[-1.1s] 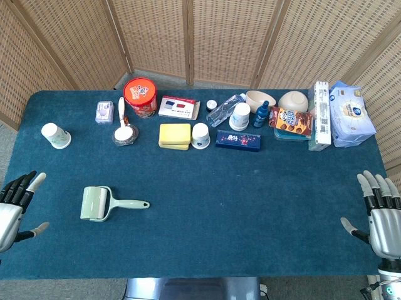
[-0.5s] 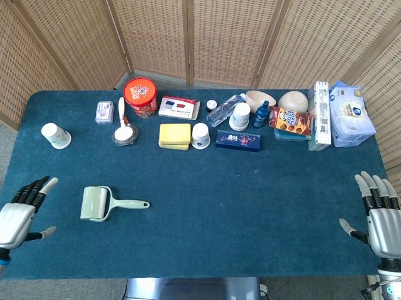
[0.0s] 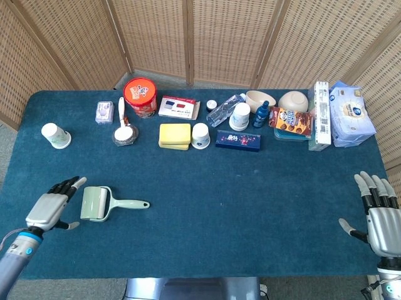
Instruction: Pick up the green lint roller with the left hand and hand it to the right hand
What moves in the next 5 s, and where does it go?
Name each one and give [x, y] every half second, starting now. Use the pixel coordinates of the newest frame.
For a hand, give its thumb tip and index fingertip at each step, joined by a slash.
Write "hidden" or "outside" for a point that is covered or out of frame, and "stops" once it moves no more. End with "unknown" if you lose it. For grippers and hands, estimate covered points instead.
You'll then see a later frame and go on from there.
green lint roller: [113, 204] [114, 203] [115, 202] [125, 197] [159, 192] [193, 196] [210, 198] [217, 201] [222, 203] [224, 204] [224, 205]
left robot hand: [79, 224]/[85, 179] [90, 221]/[97, 179] [95, 221]/[103, 182] [105, 217]/[112, 176] [136, 210]/[148, 169] [169, 214]/[183, 173] [186, 216]/[199, 175] [194, 219]/[206, 177] [199, 221]/[211, 179] [201, 222]/[213, 181] [200, 224]/[213, 182]
right robot hand: [340, 219]/[356, 176] [341, 219]/[357, 175] [339, 220]/[355, 175] [331, 223]/[342, 178] [303, 228]/[304, 181] [274, 231]/[265, 184] [255, 233]/[242, 187] [246, 231]/[233, 186] [243, 220]/[232, 189] [242, 212]/[233, 195] [242, 212]/[236, 199]

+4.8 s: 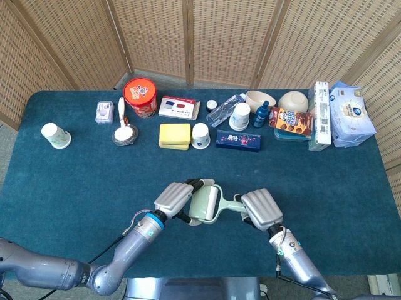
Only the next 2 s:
green lint roller: [224, 205] [224, 206] [231, 204] [237, 201] [239, 199]
left robot hand: [200, 223]/[214, 181] [200, 225]/[213, 182] [194, 225]/[208, 187] [179, 219]/[194, 182] [164, 210]/[177, 172]
right robot hand: [242, 212]/[236, 198] [241, 213]/[236, 200] [245, 211]/[241, 199] [250, 209]/[247, 197] [253, 208]/[251, 196]

